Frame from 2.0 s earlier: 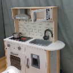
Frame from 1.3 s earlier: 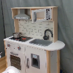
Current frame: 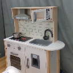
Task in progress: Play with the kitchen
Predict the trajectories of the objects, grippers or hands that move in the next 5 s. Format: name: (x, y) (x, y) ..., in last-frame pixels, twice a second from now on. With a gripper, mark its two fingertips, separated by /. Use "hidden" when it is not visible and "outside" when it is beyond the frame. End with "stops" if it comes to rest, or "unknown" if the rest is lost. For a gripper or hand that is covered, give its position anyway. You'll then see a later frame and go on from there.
white oven door with window and gray handle: (16, 62) (16, 62) (16, 62) (16, 62) (16, 62) (16, 62) (16, 62) (16, 62) (16, 62) (14, 62) (13, 63)
white robot gripper: (1, 53)/(0, 46) (1, 55)/(0, 47) (3, 55)/(2, 47) (7, 56)/(6, 48) (12, 56)/(10, 49) (14, 59)/(13, 51) (15, 59)/(14, 52) (16, 57)/(15, 53) (17, 55)/(17, 53) (15, 56)/(15, 54) (13, 56)/(13, 55)

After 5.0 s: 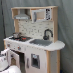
white oven door with window and gray handle: (13, 63) (11, 63) (9, 63) (8, 63) (7, 63) (7, 63) stops
white robot gripper: (13, 56)/(13, 55) (11, 57)/(10, 56) (9, 57)/(8, 56) (7, 58)/(6, 55) (5, 59)/(5, 54) (2, 58)/(1, 52) outside outside outside outside outside

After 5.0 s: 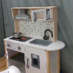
white robot gripper: outside outside (2, 37)/(0, 30) (3, 36)/(0, 29) (4, 36)/(1, 29) (5, 37)/(3, 29) (6, 37)/(4, 30) (7, 39)/(7, 32) (10, 43)/(10, 37) (11, 46)/(13, 40) (13, 48)/(14, 43)

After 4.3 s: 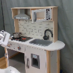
white robot gripper: (11, 45)/(13, 39) (12, 47)/(13, 42) (14, 49)/(14, 45) (15, 51)/(15, 47) (16, 52)/(16, 48) (17, 54)/(16, 49) (17, 56)/(15, 51) (16, 57)/(14, 53) (15, 58)/(13, 54) (12, 59)/(11, 55) (9, 59)/(9, 55)

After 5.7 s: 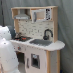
white oven door with window and gray handle: (4, 63) (3, 62) (2, 62) (2, 61) hidden hidden (2, 61) stops
white robot gripper: (6, 59)/(5, 55) (4, 59)/(4, 54) (3, 59)/(2, 54) (2, 58)/(1, 53) (1, 58)/(1, 53) (1, 58)/(0, 52) (1, 57)/(1, 52) (2, 56)/(2, 51) (3, 56)/(3, 50) (4, 55)/(4, 50) (5, 55)/(5, 49)

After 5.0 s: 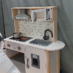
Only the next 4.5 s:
white robot gripper: (5, 55)/(5, 49) (6, 53)/(6, 47) (6, 51)/(7, 44) (6, 49)/(6, 43) (5, 47)/(4, 41) (4, 44)/(2, 39) outside outside outside (3, 42)/(0, 36)

